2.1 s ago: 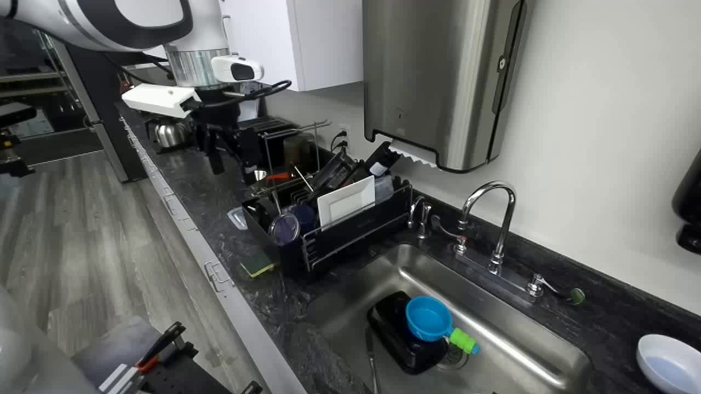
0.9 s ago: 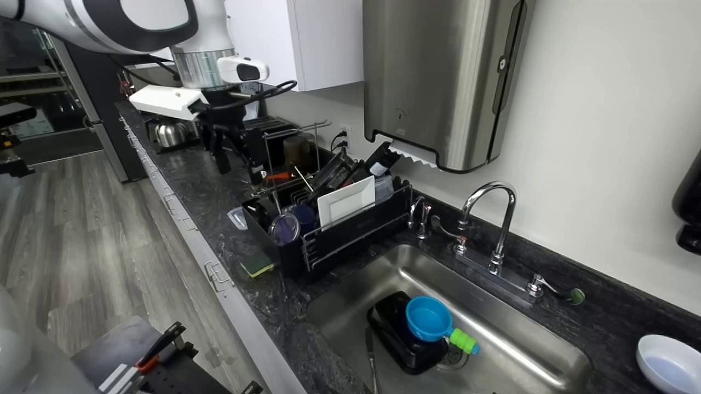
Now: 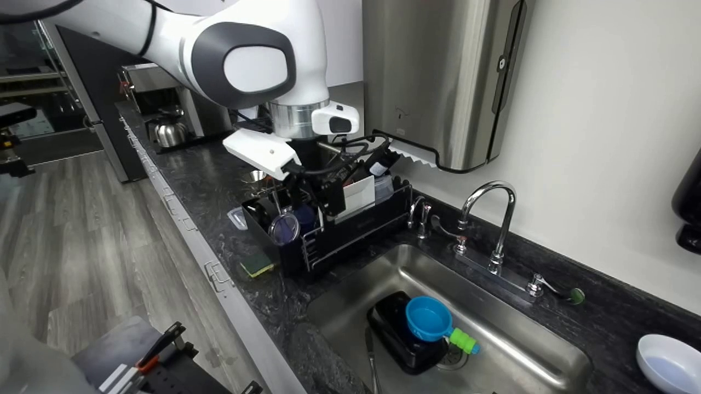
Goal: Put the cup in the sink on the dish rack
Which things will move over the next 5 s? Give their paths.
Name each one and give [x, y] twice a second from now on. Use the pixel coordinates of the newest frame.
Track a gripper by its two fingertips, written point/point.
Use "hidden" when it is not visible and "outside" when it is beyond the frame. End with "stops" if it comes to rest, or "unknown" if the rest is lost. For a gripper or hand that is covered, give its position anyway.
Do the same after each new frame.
gripper: [332, 227]/[301, 209] [368, 256]/[336, 236] [372, 258]/[339, 238] [437, 316]/[399, 288] [485, 355]/[439, 323] [495, 384]/[448, 347] [493, 388]/[446, 350] outside/[442, 393] outside outside/[442, 388] outside

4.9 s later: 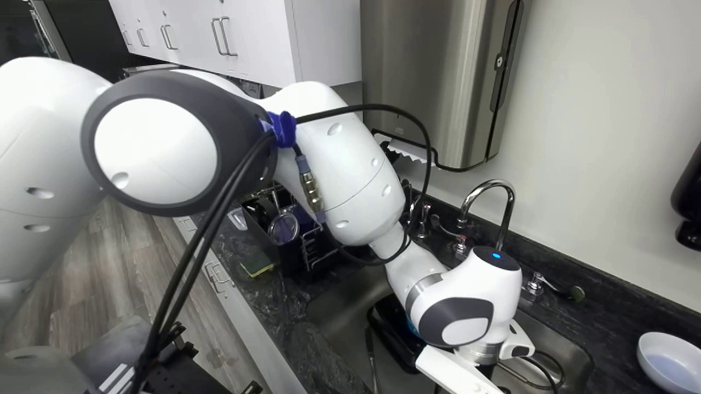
navy blue metal mug: hidden hidden hidden hidden hidden hidden [403, 387] [369, 354] [336, 320] [303, 288] [271, 259]
gripper: outside/[440, 393] outside outside outside outside outside [399, 386]/[395, 386] [398, 386]/[394, 386] [345, 316]/[341, 317] [276, 273]/[272, 275] [243, 241]/[239, 242]

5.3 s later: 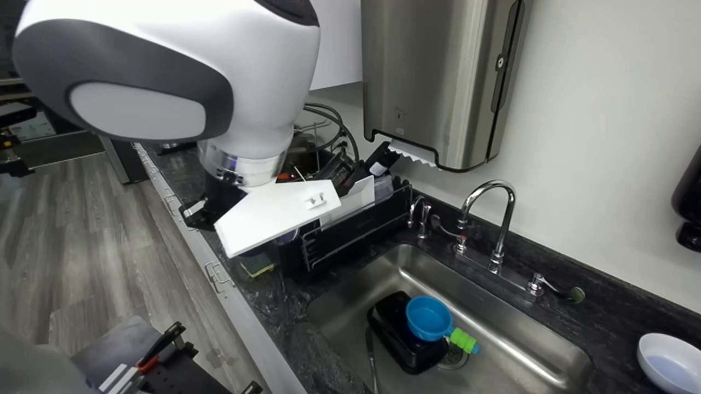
navy blue metal mug: [250, 240] [242, 231] [233, 222] [230, 215] [236, 205] [244, 194] [249, 190] [246, 184] [238, 172] [240, 171] [234, 159]
gripper: [234, 231]/[231, 233] [226, 221]/[222, 222] [219, 215]/[215, 217] [222, 213]/[219, 214] [229, 203]/[226, 204] [237, 193]/[235, 194] [244, 187]/[242, 188] [242, 187]/[240, 188] [230, 168]/[227, 169] [230, 173]/[228, 174] [222, 158]/[220, 159]

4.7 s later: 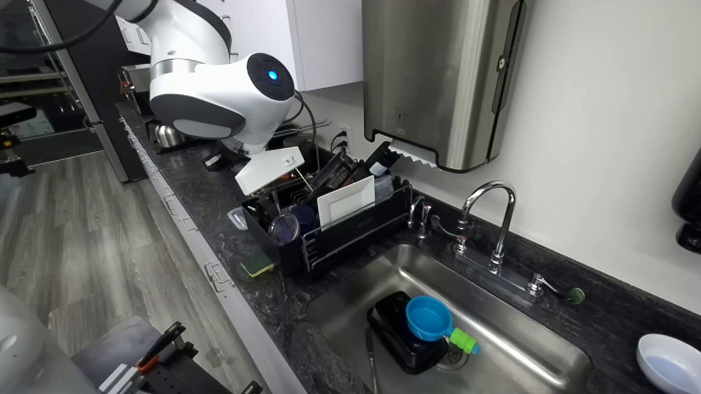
navy blue metal mug: [240, 167] [231, 155] [231, 156] hidden hidden hidden hidden hidden hidden hidden hidden
gripper: [229, 168]/[227, 169] [220, 159]/[218, 160] [220, 161]/[218, 162] [219, 157]/[216, 158] [218, 154]/[216, 155] [200, 160]/[197, 161] [198, 161]/[195, 162] [206, 165]/[204, 166] [221, 158]/[219, 159] [227, 165]/[224, 166] [232, 165]/[230, 166]

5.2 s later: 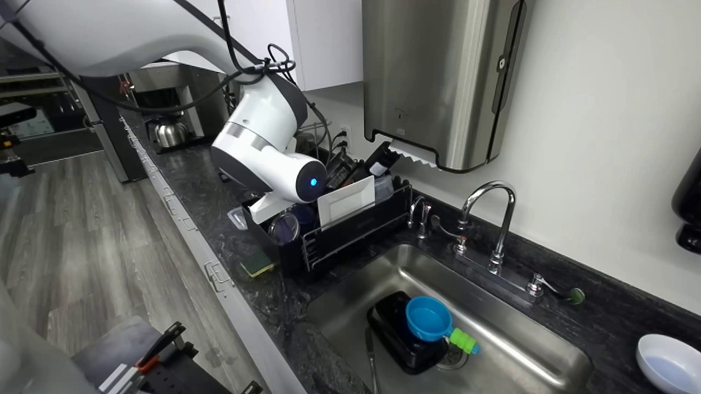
gripper: [234, 165]/[232, 166] [237, 165]/[235, 166] [237, 166]/[234, 166] [237, 165]/[234, 166] [240, 163]/[238, 164] [242, 168]/[239, 169] [244, 168]/[242, 169] [248, 167]/[246, 168] [250, 169]/[248, 170] stops

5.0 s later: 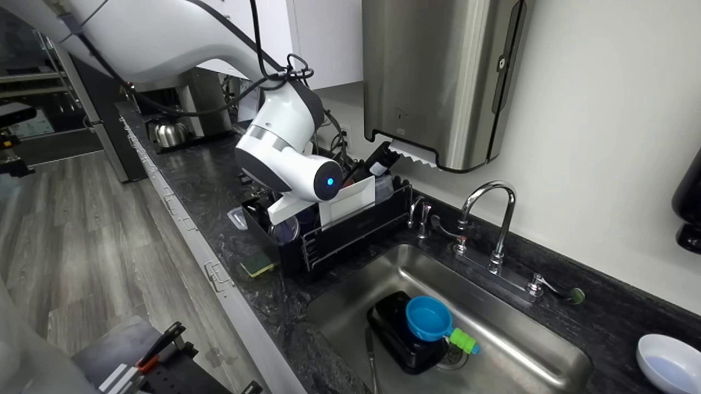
gripper: [253, 170]/[251, 171] [259, 168]/[246, 173] [268, 165]/[241, 176] [273, 161]/[244, 175] [296, 163]/[266, 177] [308, 167]/[277, 181] [307, 158]/[274, 173] [280, 149]/[245, 170] [304, 122]/[267, 146] [362, 120]/[325, 148] [378, 158]/[339, 183]

